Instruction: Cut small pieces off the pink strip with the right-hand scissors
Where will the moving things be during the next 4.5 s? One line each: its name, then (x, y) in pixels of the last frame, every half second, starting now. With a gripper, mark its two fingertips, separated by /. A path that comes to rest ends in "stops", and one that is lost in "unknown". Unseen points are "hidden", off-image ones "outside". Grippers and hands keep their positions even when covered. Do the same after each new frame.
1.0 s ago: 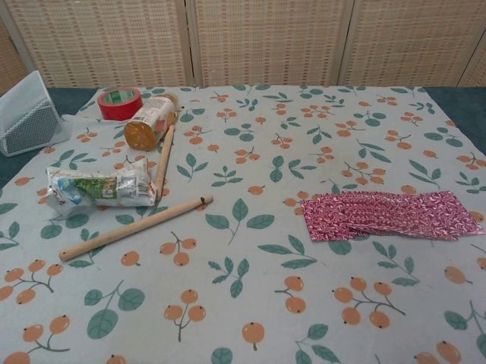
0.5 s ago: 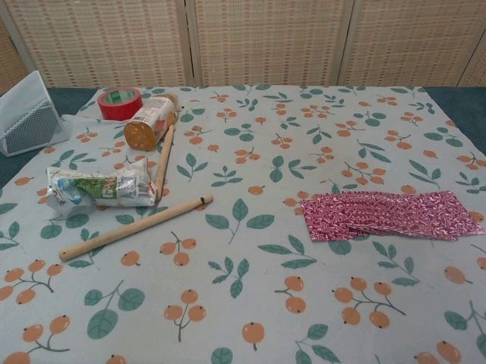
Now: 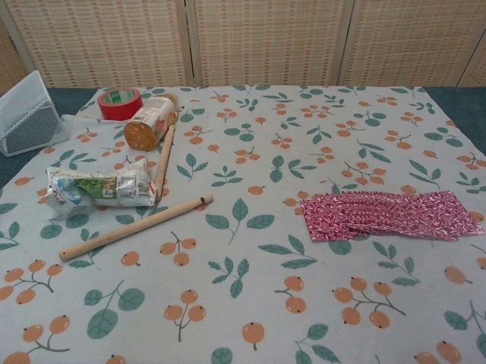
pink patterned card: (451, 213) (451, 213) (448, 212) (442, 205) (448, 184) (441, 177) stops
pink patterned card: (435, 215) (435, 215) (434, 213) (428, 206) (428, 206) (430, 207) (427, 206) (425, 206) (450, 216) (478, 231)
orange-tipped gripper: outside (477, 203)/(478, 207) (452, 209)/(454, 212) (446, 202)/(449, 206) (451, 181)/(453, 184) (438, 170)/(440, 173) (429, 182)/(432, 185) (427, 212)/(429, 215) (444, 218)/(446, 221) outside

